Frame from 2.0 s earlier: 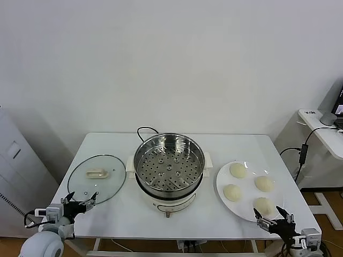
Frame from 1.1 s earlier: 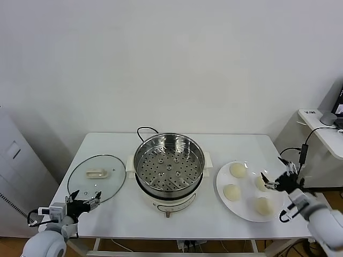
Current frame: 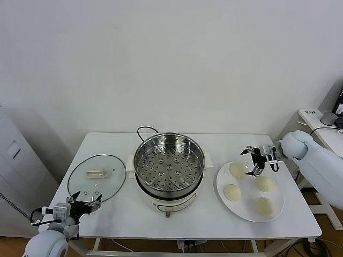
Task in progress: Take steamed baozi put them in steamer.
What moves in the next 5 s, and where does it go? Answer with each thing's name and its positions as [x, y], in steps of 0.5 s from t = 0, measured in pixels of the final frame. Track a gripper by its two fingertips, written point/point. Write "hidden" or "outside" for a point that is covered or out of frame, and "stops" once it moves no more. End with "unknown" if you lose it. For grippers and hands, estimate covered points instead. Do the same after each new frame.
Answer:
white steamed bun: [238, 170] [238, 170] [238, 171] [237, 164] [233, 140] [201, 125] [179, 136] [172, 146] [171, 152] stops
robot's left gripper: [80, 193]/[100, 195] [79, 194]/[99, 196] [78, 195]/[99, 197] [79, 196]/[100, 198] [80, 196]/[101, 199] [82, 196]/[103, 200] stops
robot's right gripper: [242, 157]/[246, 175] [238, 160]/[244, 177] [236, 166]/[241, 178] [239, 166]/[242, 174] [229, 133]/[233, 141] [183, 122]/[191, 129] [169, 138]/[178, 141] [168, 150]/[177, 151] [165, 154]/[179, 156] [167, 143]/[186, 147] [195, 133]/[214, 144]

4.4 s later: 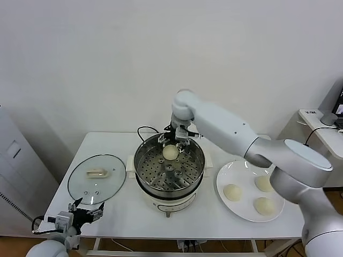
white steamed bun: [232, 192] [232, 192] [232, 192] [232, 192] [232, 192] [233, 190] [236, 187] [232, 182] [208, 166] [183, 151] [169, 149]
robot's right gripper: [164, 147]/[183, 150] [187, 135]/[206, 143] [217, 140]/[231, 156] [232, 160]/[241, 178] [232, 176]/[240, 193] [231, 185]/[238, 202] [233, 189]/[236, 199] [237, 174]/[241, 183] [220, 144]/[223, 154] [185, 138]/[186, 149] [163, 153]/[163, 163]

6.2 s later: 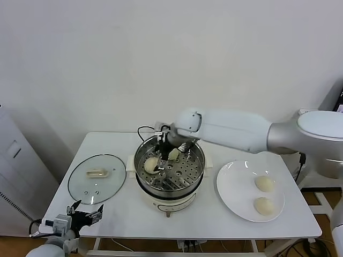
white steamed bun: [264, 206] [264, 206] [264, 206] [264, 206] [264, 206] [264, 206] [262, 202] [256, 179] [218, 144] [178, 151] [169, 171]
robot's right gripper: [159, 153]/[158, 171] [205, 142]/[209, 161] [248, 159]/[256, 179] [261, 178]/[271, 198] [262, 190]/[273, 210] [261, 196]/[271, 214] [261, 202]/[268, 213] [257, 181]/[263, 191] [215, 135]/[222, 145] [170, 148]/[181, 154] [163, 172]/[176, 174]

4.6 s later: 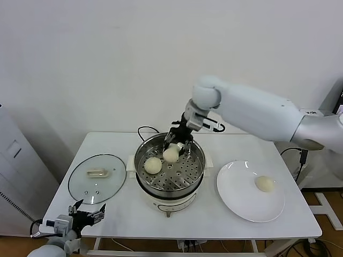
white steamed bun: [171, 155] [169, 175] [167, 180] stops
white steamed bun: [264, 184] [264, 184] [264, 184] [264, 184] [264, 184] [264, 184] [264, 184] [264, 184] [264, 184] [264, 184] [258, 169]
robot's right gripper: [166, 153]/[178, 159] [163, 176]/[176, 177] [160, 184]/[176, 184] [162, 169]/[183, 171] [202, 140]/[221, 151] [252, 145]/[266, 162] [263, 162]/[274, 179] [262, 170]/[272, 187] [262, 175]/[271, 191] [263, 180]/[268, 189] [260, 167]/[264, 175]

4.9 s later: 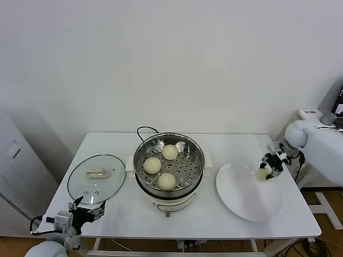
white steamed bun: [263, 174] [240, 149] [213, 138] [201, 148] [190, 158] [188, 165] stops
robot's left gripper: [83, 198]/[104, 202] [84, 198]/[105, 202] [84, 198]/[105, 202] [83, 198]/[105, 201] [83, 198]/[104, 202] [82, 198]/[104, 201] [82, 198]/[103, 201] [80, 194]/[101, 197] [79, 191]/[100, 193] [73, 187]/[95, 192] [71, 176]/[89, 187]
robot's right gripper: [263, 172]/[268, 181] [241, 147]/[244, 156] [215, 135]/[217, 144] [196, 143]/[197, 152] [193, 154]/[194, 164] [191, 159]/[191, 171] [190, 148]/[189, 166] [195, 120]/[187, 135] [222, 107]/[207, 115] [253, 133]/[235, 137] [269, 163]/[250, 164]

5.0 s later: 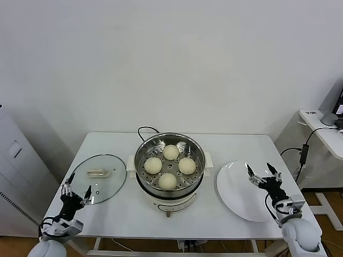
glass lid with cream handle: [97, 179] [97, 179] [97, 179] [97, 179] [97, 179] [95, 176] [95, 167] [103, 156] [110, 145] [125, 146] [142, 149]
robot's left gripper: [71, 176]/[89, 187] [86, 168]/[95, 180] [89, 165]/[94, 177] [89, 162]/[93, 174] [93, 158]/[96, 170] [95, 161]/[97, 166] [89, 156]/[89, 156] [84, 136]/[84, 137] [100, 125]/[101, 126] [125, 130]/[125, 132] [142, 133]/[142, 134]
robot's right gripper: [269, 163]/[250, 164] [273, 177]/[254, 177] [271, 179]/[252, 180] [268, 180]/[250, 181] [270, 180]/[251, 181] [272, 180]/[253, 180] [274, 180]/[255, 180] [276, 177]/[256, 178] [280, 175]/[261, 175] [283, 175]/[263, 176] [283, 176]/[263, 177]

